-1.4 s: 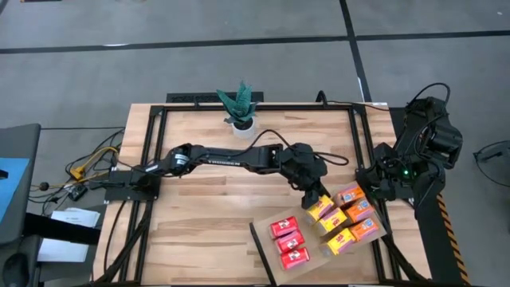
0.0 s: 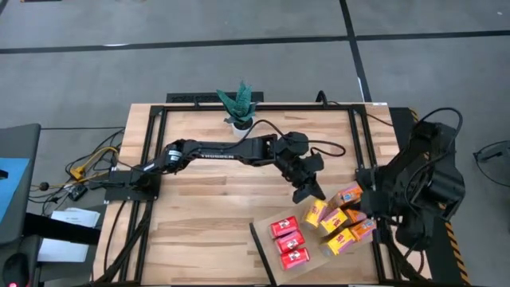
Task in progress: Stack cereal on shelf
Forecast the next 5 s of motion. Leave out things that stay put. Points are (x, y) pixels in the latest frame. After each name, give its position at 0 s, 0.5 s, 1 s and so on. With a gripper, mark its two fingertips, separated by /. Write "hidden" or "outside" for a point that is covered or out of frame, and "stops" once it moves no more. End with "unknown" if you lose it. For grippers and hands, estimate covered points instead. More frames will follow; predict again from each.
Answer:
robot's left gripper: (325, 198)/(325, 198) (310, 191)/(310, 191) (294, 195)/(294, 195) (290, 204)/(290, 204) (288, 208)/(288, 208) (287, 213)/(287, 213) stops
robot's right gripper: (349, 208)/(349, 208) (332, 214)/(332, 214) (317, 193)/(317, 193) (311, 188)/(311, 188) (310, 190)/(310, 190) (313, 194)/(313, 194) (320, 201)/(320, 201) (321, 205)/(321, 204) (308, 224)/(308, 224) (305, 219)/(305, 219) (306, 215)/(306, 215)

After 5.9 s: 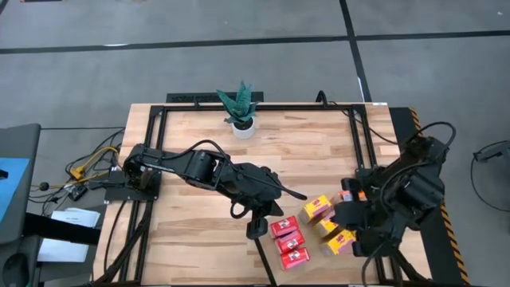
robot's right gripper: (330, 220)/(330, 220) (345, 208)/(345, 208) (349, 212)/(349, 212) (344, 213)/(344, 213) (344, 213)/(344, 212) (340, 214)/(340, 213) (338, 213)/(338, 212) (338, 214)/(338, 213) (350, 228)/(350, 227) (355, 245)/(355, 244) (349, 242)/(349, 242)

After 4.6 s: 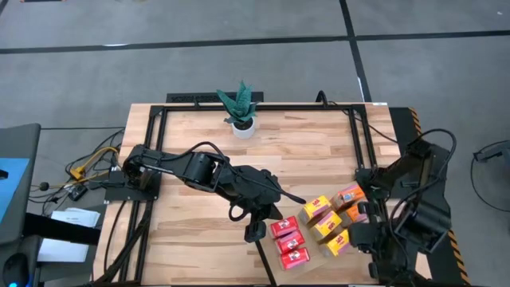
yellow cereal box: (336, 244) (332, 242) stops
robot's right gripper: (354, 246)/(354, 245) (347, 241)/(347, 240) (342, 236)/(342, 236) (339, 227)/(339, 226) (317, 193)/(317, 193) (313, 185)/(313, 184) (319, 183)/(319, 182) (319, 187)/(319, 186) (321, 193)/(321, 192) (323, 199)/(323, 199) (323, 198)/(323, 198)

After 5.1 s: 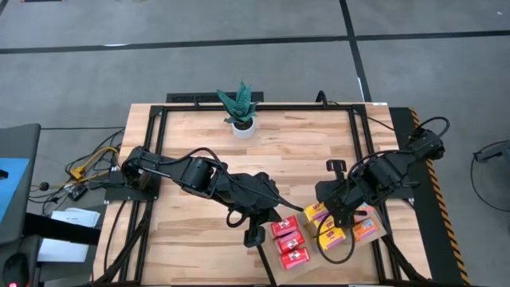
robot's right gripper: (324, 198)/(324, 198) (329, 203)/(329, 203) (337, 214)/(337, 213) (339, 211)/(339, 211) (337, 215)/(337, 214) (339, 214)/(339, 212) (338, 216)/(338, 215) (350, 225)/(349, 224) (355, 234)/(354, 233) (357, 231)/(357, 230) (357, 237)/(357, 236)

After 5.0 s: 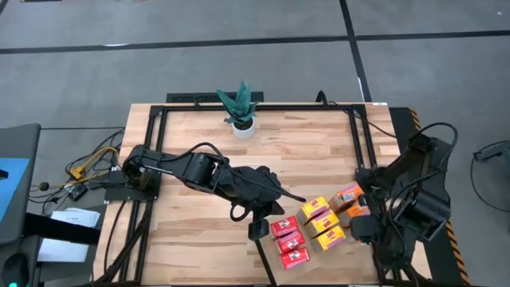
robot's left gripper: (284, 213)/(284, 213) (284, 213)/(284, 213) (287, 222)/(287, 222) (265, 221)/(265, 221) (242, 193)/(242, 193) (208, 184)/(208, 184) (186, 183)/(186, 183) (185, 174)/(185, 174) (186, 172)/(186, 172) (186, 174)/(186, 174) (185, 176)/(185, 176)
robot's right gripper: (357, 237)/(357, 236) (356, 236)/(356, 235) (363, 233)/(362, 231) (395, 131)/(394, 129) (385, 127)/(384, 126) (363, 137)/(362, 135) (372, 154)/(371, 153) (364, 152)/(363, 150) (336, 140)/(335, 138) (328, 139)/(328, 138) (339, 136)/(339, 135)

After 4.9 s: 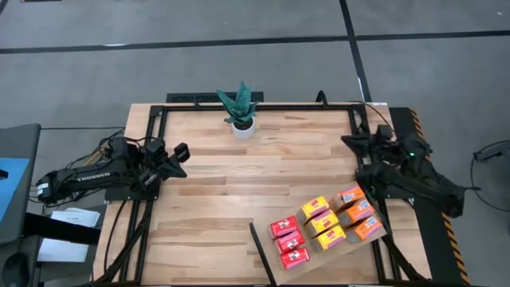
robot's left gripper: (185, 175)/(185, 175) (188, 181)/(188, 181) (193, 184)/(193, 184) (204, 178)/(204, 178) (200, 153)/(200, 153) (199, 151)/(199, 151) (200, 159)/(200, 159) stops
robot's right gripper: (341, 136)/(340, 135) (326, 138)/(326, 137) (321, 142)/(322, 141) stops

